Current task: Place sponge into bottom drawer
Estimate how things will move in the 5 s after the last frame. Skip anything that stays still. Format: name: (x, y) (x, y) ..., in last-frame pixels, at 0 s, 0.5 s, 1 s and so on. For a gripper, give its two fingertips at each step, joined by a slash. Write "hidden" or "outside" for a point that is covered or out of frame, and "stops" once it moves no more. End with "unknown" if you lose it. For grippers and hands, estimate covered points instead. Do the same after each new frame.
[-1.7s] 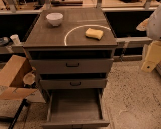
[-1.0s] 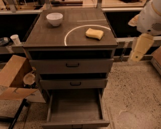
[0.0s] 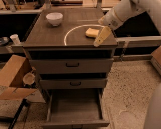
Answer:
yellow sponge: (94, 34) (94, 34) (94, 34) (94, 34) (94, 34) (93, 33) (89, 28) (86, 26) (85, 26) (88, 35) (90, 53)
robot gripper with yellow fingers: (95, 45)/(99, 21) (95, 45)/(99, 22) (95, 42)/(102, 22) (95, 39)/(103, 23) (94, 38)/(98, 27) (91, 36)/(94, 29) (88, 32)/(91, 25) (86, 30)/(88, 22) (85, 30)/(88, 23) (90, 40)/(89, 30) (93, 58)/(89, 48)

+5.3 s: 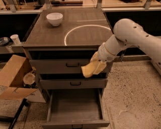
yellow sponge: (91, 69) (88, 71) (84, 80) (79, 91) (77, 98) (76, 102) (74, 104) (73, 105) (73, 106) (73, 107) (74, 107)
robot gripper with yellow fingers: (95, 74)/(90, 64) (93, 75)/(88, 66) (88, 84)/(83, 75) (84, 95)/(79, 86) (81, 101)/(76, 94) (79, 105)/(75, 98) (78, 106)/(74, 99) (77, 108)/(73, 101) (76, 109)/(73, 102) (76, 110)/(73, 104) (77, 111)/(74, 104)

